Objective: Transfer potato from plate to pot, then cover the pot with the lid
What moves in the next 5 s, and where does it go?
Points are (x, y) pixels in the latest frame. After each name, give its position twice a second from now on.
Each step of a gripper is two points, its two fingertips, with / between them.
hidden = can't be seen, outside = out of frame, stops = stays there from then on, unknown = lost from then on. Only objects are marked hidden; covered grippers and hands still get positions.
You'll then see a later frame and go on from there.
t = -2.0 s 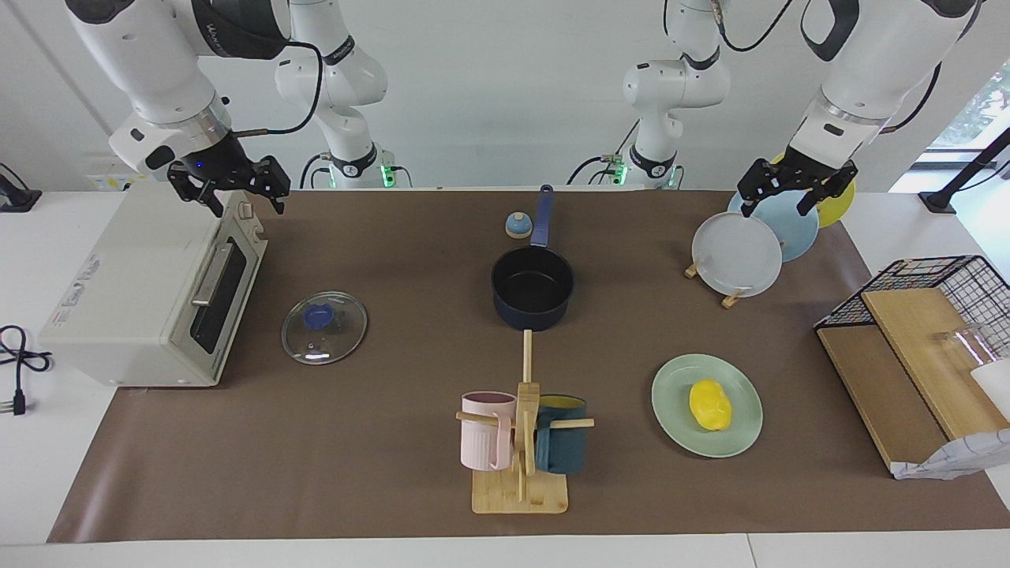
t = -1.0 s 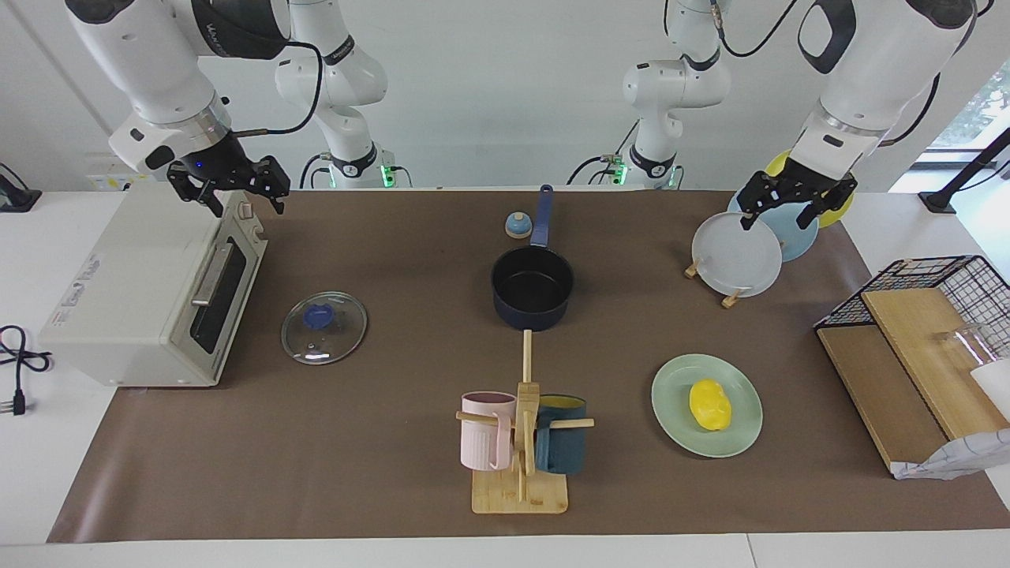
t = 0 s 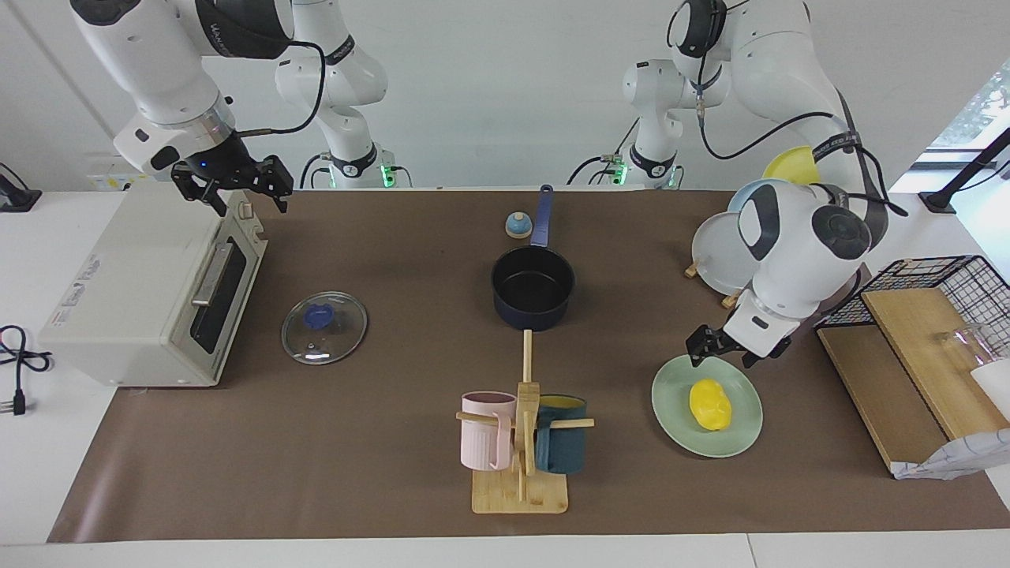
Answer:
yellow potato: (710, 404) (710, 404) (710, 404) (711, 406) (715, 406) (714, 378) (665, 279) (558, 267) (541, 278) stops
glass lid with blue knob: (324, 327) (324, 327) (324, 327) (324, 327) (324, 327) (324, 327) (324, 327) (324, 327) (326, 326) (330, 320) (339, 313)
robot's left gripper: (697, 364)/(744, 365) (692, 395)/(740, 396) (696, 405)/(744, 406) (691, 408)/(739, 410) (697, 411)/(730, 412) (704, 383)/(738, 383) (642, 275)/(676, 274) (538, 271)/(569, 271) (525, 282)/(554, 282) (522, 286)/(550, 287) (518, 289)/(545, 290)
robot's right gripper: (225, 213)/(282, 210) (228, 225)/(285, 222) (254, 272)/(308, 266) (270, 311)/(321, 306) (287, 321)/(333, 316) (297, 319)/(341, 313) (299, 320)/(340, 314) (300, 320)/(339, 314) (305, 321)/(336, 316) (305, 313)/(339, 306) (314, 305)/(348, 298)

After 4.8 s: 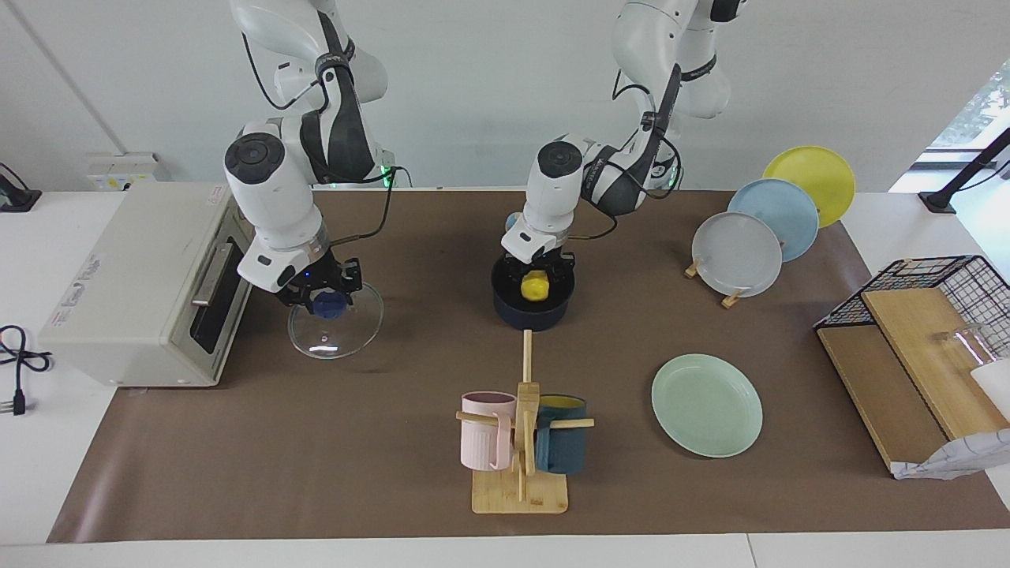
glass lid with blue knob: (335, 317) (343, 308) (382, 300) (459, 282) (525, 275) (536, 279) stops
robot's left gripper: (518, 288)/(546, 288) (515, 288)/(549, 289) (535, 280)/(578, 280) (664, 259)/(713, 259) (731, 233)/(782, 234) (738, 204)/(791, 204) stops
robot's right gripper: (314, 311)/(348, 303) (320, 301)/(355, 293) (356, 294)/(391, 289) (437, 270)/(471, 268) (525, 260)/(556, 260) (521, 269)/(552, 270) stops

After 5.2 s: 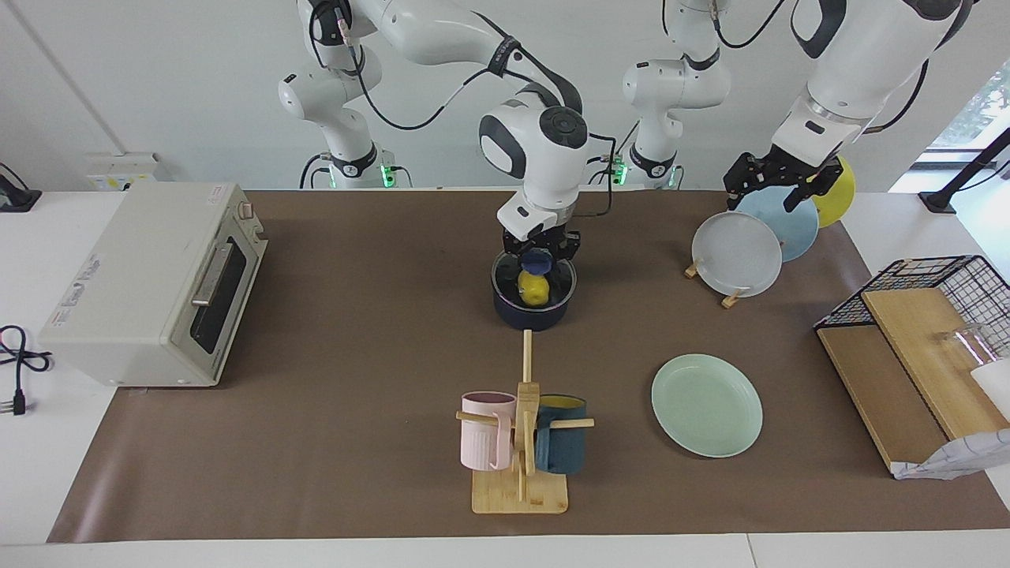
robot's right gripper: (521, 265)/(550, 268) (519, 265)/(551, 268) (503, 268)/(547, 273) (394, 249)/(446, 252) (281, 211)/(338, 210) (247, 211)/(306, 209) (241, 206)/(299, 205) (220, 205)/(278, 206) stops

